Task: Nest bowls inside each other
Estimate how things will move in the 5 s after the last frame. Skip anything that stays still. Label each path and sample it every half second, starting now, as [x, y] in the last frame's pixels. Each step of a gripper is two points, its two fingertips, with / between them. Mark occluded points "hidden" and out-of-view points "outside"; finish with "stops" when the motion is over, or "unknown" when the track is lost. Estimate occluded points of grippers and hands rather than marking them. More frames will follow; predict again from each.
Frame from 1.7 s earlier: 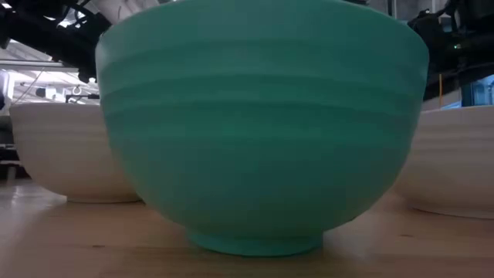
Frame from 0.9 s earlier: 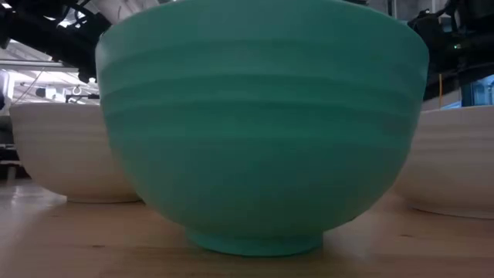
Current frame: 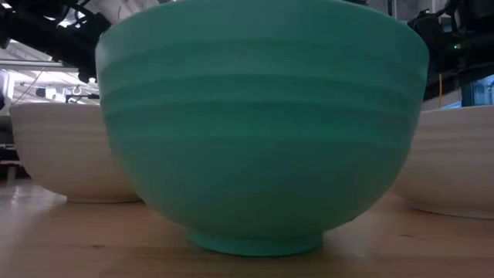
right gripper: [357, 73]/[349, 79] [357, 70]/[348, 75] [357, 66]/[347, 72] [357, 65]/[346, 72] [358, 63]/[345, 71] [355, 61]/[341, 70] [340, 55]/[324, 63] [327, 53]/[309, 61] [321, 68]/[302, 74] [315, 83]/[296, 87] [317, 100]/[298, 104]

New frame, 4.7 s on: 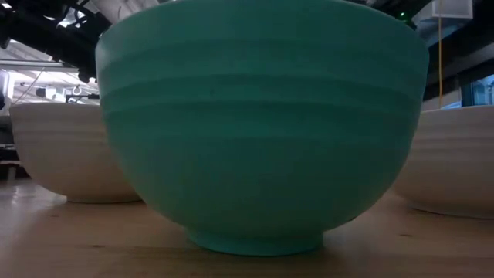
left gripper: [166, 81]/[174, 86] [166, 82]/[174, 87] [166, 83]/[174, 88] [166, 83]/[174, 88] [166, 83]/[174, 88] [164, 88]/[171, 93] [164, 88]/[171, 93] [164, 88]/[171, 93] [164, 88]/[171, 93] [163, 89]/[171, 95] [159, 96]/[167, 101]
right gripper: [313, 89]/[293, 93] [320, 108]/[301, 111] [324, 123]/[306, 125] [324, 130]/[309, 131] [320, 131]/[314, 131] [319, 130]/[313, 130] [312, 120]/[306, 120] [293, 98]/[288, 98] [278, 90]/[272, 90] [271, 94]/[264, 94] [273, 101]/[262, 101]

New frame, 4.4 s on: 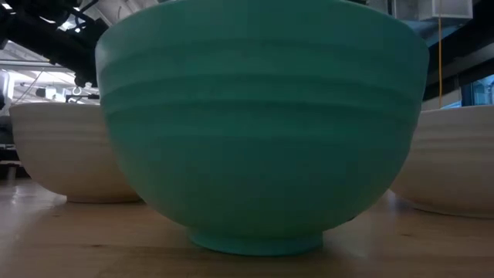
beige ribbed bowl: [463, 160] [463, 160] [463, 160] [463, 160] [463, 160] [463, 160] [463, 160] [463, 160] [445, 139] [415, 105] hidden
left gripper: [164, 88]/[171, 93] [160, 94]/[168, 100] [156, 101]/[164, 106] [153, 106]/[161, 110] stops
right gripper: [270, 93]/[265, 93] [273, 100]/[263, 100] [276, 106]/[260, 106] [283, 106]/[263, 106] [309, 73]/[286, 73] [389, 86]/[363, 86] [441, 119]/[414, 119] [453, 137]/[438, 137] [436, 119]/[428, 119] [409, 83]/[402, 83] [345, 67]/[338, 67]

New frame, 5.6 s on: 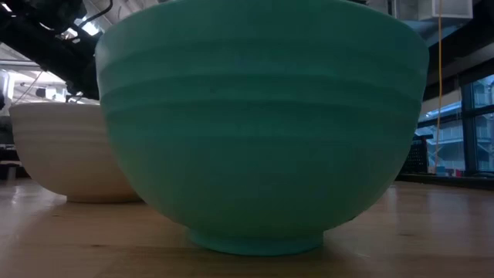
left gripper: [151, 110]/[158, 114] [151, 110]/[158, 114] [151, 110]/[158, 114] [153, 106]/[161, 110] [151, 102]/[163, 105] [140, 107]/[159, 106] [121, 120]/[148, 119] [115, 131]/[142, 129] [117, 135]/[139, 132] [121, 135]/[134, 133] [125, 126]/[136, 124]
right gripper: [284, 62]/[278, 62] [277, 87]/[271, 87] [280, 93]/[266, 93] [304, 77]/[283, 78] [333, 64]/[312, 67] [345, 61]/[325, 65] stops

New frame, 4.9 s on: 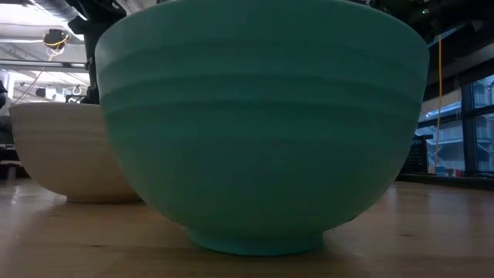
left gripper: [122, 134]/[133, 133] [137, 93]/[150, 91] [161, 81]/[177, 81] [184, 70]/[205, 70] [192, 66]/[217, 66] [191, 68]/[218, 68] [190, 69]/[219, 69] [178, 73]/[208, 73] [158, 82]/[189, 82] [140, 96]/[171, 96] [132, 116]/[161, 116]

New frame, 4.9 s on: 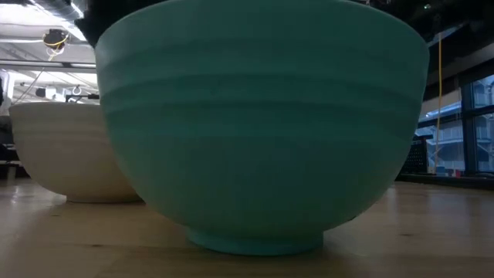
beige ribbed bowl: [96, 151] [96, 151] [99, 151] [110, 144] [140, 114] hidden hidden hidden hidden hidden hidden
left gripper: [131, 112]/[162, 112] [133, 130]/[157, 130] [138, 132]/[152, 132] [148, 127]/[153, 127] [177, 89]/[182, 89] [217, 62]/[222, 62] [239, 62]/[244, 62] [245, 74]/[250, 74] [247, 89]/[252, 89] [239, 93]/[262, 93] [228, 69]/[255, 69]

